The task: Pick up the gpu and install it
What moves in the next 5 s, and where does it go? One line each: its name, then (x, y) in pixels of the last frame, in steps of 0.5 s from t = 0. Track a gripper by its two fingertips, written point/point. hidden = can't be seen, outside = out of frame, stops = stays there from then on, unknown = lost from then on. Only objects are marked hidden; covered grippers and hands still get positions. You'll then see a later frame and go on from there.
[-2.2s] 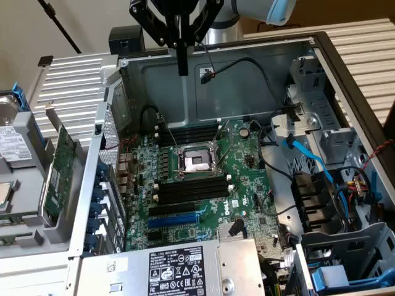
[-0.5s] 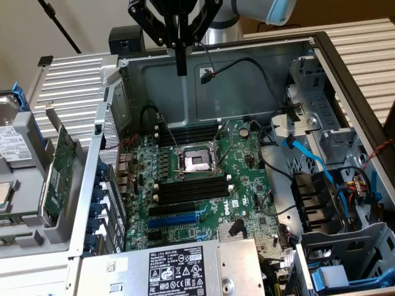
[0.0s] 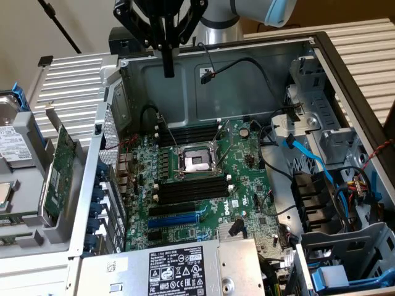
black two-finger gripper: (167, 77)/(172, 76) (153, 79)/(158, 78) (139, 81)/(143, 80) (125, 82)/(130, 82) (111, 84)/(116, 84) (96, 86)/(101, 85) (81, 87)/(86, 87) (66, 89)/(71, 89) (51, 92)/(56, 91) (36, 94)/(41, 93) outside

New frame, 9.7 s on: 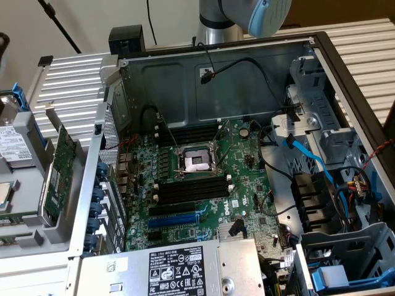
black two-finger gripper: outside outside outside (2, 129)/(15, 128) (1, 137)/(17, 135) (2, 148)/(19, 146) (4, 161)/(22, 159) (8, 167)/(26, 164) (12, 170)/(30, 167) (17, 173)/(34, 171) (20, 177)/(38, 174)

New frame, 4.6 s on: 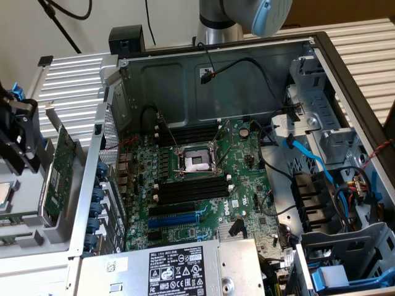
black two-finger gripper: (18, 174)/(35, 171) (21, 177)/(38, 175) (24, 181)/(41, 178) (27, 184)/(44, 181) (30, 187)/(47, 184) (32, 189)/(49, 185) (34, 190)/(50, 186) (36, 191)/(52, 188) (37, 191)/(53, 188) stops

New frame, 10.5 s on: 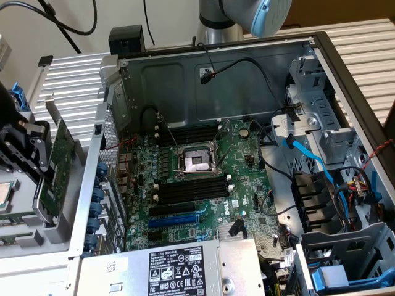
green graphics card: (56, 166) (53, 161) (51, 157) (48, 154) (44, 151) (41, 148) (37, 146) (34, 143) (29, 138) (23, 132) (18, 125)
black two-finger gripper: (39, 184)/(49, 182) (37, 179)/(47, 177) (34, 174)/(44, 172) (30, 169)/(41, 167) (26, 165)/(37, 163) (21, 160)/(33, 158) (17, 156)/(29, 154) (13, 152)/(26, 150) (9, 146)/(21, 144) (5, 139)/(15, 137) (0, 132)/(9, 130)

